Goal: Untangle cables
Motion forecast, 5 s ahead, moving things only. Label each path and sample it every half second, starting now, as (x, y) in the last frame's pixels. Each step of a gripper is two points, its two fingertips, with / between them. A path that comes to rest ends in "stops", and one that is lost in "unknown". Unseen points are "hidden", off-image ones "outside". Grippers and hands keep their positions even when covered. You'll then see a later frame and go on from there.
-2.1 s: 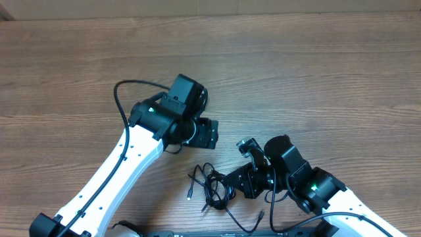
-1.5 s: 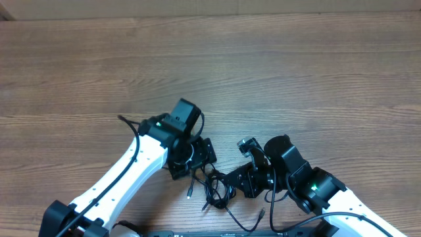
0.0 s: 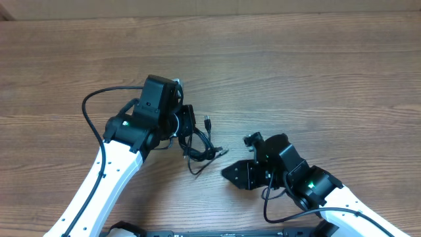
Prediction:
tangled black cable bundle: (200, 145) (204, 148) (204, 152) (201, 162) (200, 171) (200, 174) (202, 174) (204, 176) (205, 175) (207, 171) (212, 160)
robot's left gripper: (192, 120)/(192, 120) (199, 123)/(200, 123) (208, 123)/(208, 123) (181, 117)/(182, 117) (148, 123)/(148, 123) (146, 126)/(158, 117) (163, 132)/(183, 121) (191, 121)/(204, 116) (201, 134)/(213, 130) (213, 137)/(216, 136) (224, 108)/(224, 108)
robot's right gripper: (225, 173)/(234, 171) (212, 163)/(228, 154) (219, 155)/(220, 155) (214, 179)/(214, 179) (213, 180)/(214, 180) (214, 184)/(214, 184) (214, 184)/(214, 184) (217, 185)/(217, 185) (218, 182)/(218, 182) (218, 182)/(218, 182) (221, 175)/(221, 175)

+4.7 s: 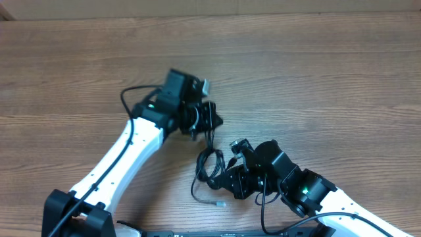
tangled black cable bundle: (210, 165) (213, 157) (215, 154) (219, 155) (224, 155) (225, 152) (225, 152) (221, 151) (205, 147) (197, 154) (192, 158)
robot's left gripper: (221, 121)/(221, 121) (211, 126)/(211, 126) (197, 141)/(197, 141) (202, 154)/(207, 153) (170, 145)/(194, 132) (164, 153)/(186, 145) (145, 168)/(175, 168) (147, 176)/(175, 173) (160, 180)/(181, 175) (164, 169)/(182, 169) (163, 165)/(179, 163)
robot's right gripper: (219, 180)/(219, 180) (222, 175)/(222, 175) (223, 172)/(223, 172) (223, 169)/(223, 169) (227, 168)/(228, 168) (228, 167)/(228, 167) (228, 167)/(229, 167) (227, 167)/(227, 167) (212, 164)/(212, 164) (207, 173)/(207, 173) (200, 184)/(200, 184)

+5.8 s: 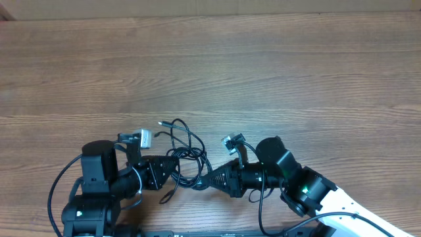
tangled black cable bundle: (185, 161) (176, 165) (178, 165) (181, 159) (181, 154) (186, 153) (188, 156) (182, 152) (180, 145) (183, 149) (186, 150)
robot's left gripper: (174, 159)/(175, 159) (155, 171)/(156, 171) (167, 167)/(167, 167) (168, 153)/(169, 153) (169, 149)/(170, 149) (177, 155)/(177, 155) (176, 156)/(177, 156) (164, 149)/(165, 149) (169, 148)/(170, 148) (169, 148)/(170, 148) (176, 157)/(177, 157)
robot's right gripper: (207, 178)/(207, 178) (209, 176)/(227, 170) (209, 177)/(220, 171) (200, 187)/(210, 185) (194, 173)/(200, 172) (194, 164)/(198, 164) (185, 166)/(185, 166) (191, 177)/(191, 177) (196, 174)/(200, 173) (193, 174)/(200, 173) (195, 166)/(202, 166)

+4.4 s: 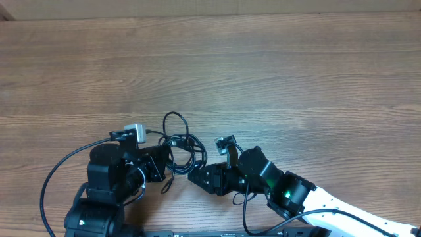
tangled black cable bundle: (182, 149) (186, 149) (187, 157) (188, 166) (188, 159) (185, 156) (181, 154) (177, 152) (176, 152) (180, 152) (187, 150)
robot's left gripper: (167, 148)/(167, 148) (176, 155)/(177, 155) (177, 161)/(178, 161) (181, 166)/(182, 166) (178, 153)/(179, 153) (172, 155)/(172, 155) (170, 156)/(171, 156) (164, 157)/(164, 156) (166, 158)/(166, 158) (170, 159)/(170, 159) (185, 153)/(186, 153)
robot's right gripper: (191, 175)/(199, 173) (196, 170)/(203, 169) (194, 159)/(201, 158) (191, 162)/(198, 160) (196, 165)/(204, 164) (205, 171)/(216, 168) (214, 173)/(227, 173) (207, 165)/(215, 167) (190, 162)/(195, 164) (195, 158)/(195, 158) (201, 158)/(201, 158)

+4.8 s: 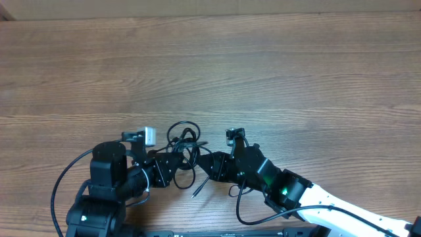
tangled black cable bundle: (185, 150) (188, 150) (184, 148) (180, 154) (189, 157) (190, 156) (179, 165) (191, 155) (178, 173) (167, 183) (168, 181)
robot's left gripper: (182, 156)/(182, 156) (184, 151)/(184, 151) (170, 154)/(170, 153) (168, 156)/(168, 156) (184, 162)/(184, 162) (181, 163)/(181, 163) (165, 162)/(167, 161) (173, 147)/(174, 147) (163, 164)/(164, 164) (160, 152)/(169, 147) (164, 177)/(177, 169)
robot's right gripper: (201, 159)/(201, 159) (202, 161)/(202, 161) (211, 172)/(215, 173) (195, 171)/(204, 170) (195, 165)/(198, 164) (193, 162)/(193, 162) (184, 174)/(184, 174) (211, 171)/(211, 171) (237, 174)/(238, 175) (234, 164)/(252, 172) (236, 167)/(258, 176)

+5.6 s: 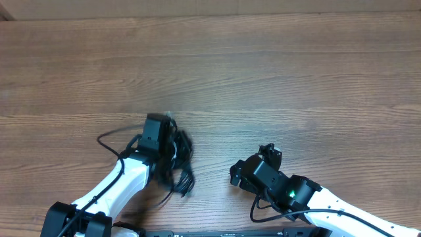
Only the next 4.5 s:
tangled black cable bundle: (179, 172) (185, 166) (191, 159) (193, 159) (193, 159) (193, 160) (187, 143) (183, 124) (195, 143) (201, 163)
robot's left gripper: (192, 141)/(192, 141) (206, 124)/(210, 123) (163, 160)/(176, 157) (161, 150)/(169, 148) (163, 144)/(171, 142) (171, 146)/(178, 144) (173, 148)/(173, 148) (181, 117)/(181, 117) (197, 131)/(197, 131) (201, 147)/(201, 147)
robot's right gripper: (235, 170)/(260, 179) (236, 171)/(262, 181) (236, 171)/(263, 181) (235, 171)/(263, 181) (235, 171)/(263, 181) (235, 171)/(263, 181) (235, 171)/(263, 181) (220, 170)/(246, 169) (219, 177)/(237, 157) (207, 160)/(226, 140)

